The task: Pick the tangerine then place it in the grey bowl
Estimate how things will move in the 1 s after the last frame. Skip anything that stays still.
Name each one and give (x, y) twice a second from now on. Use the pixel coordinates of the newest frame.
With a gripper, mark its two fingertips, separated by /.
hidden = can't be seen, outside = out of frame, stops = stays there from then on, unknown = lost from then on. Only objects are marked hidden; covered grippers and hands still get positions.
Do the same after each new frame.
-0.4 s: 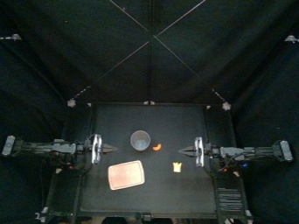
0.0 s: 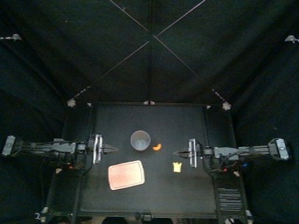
right gripper: (173, 153)/(173, 154) (167, 148)/(167, 153) (157, 145)/(159, 154)

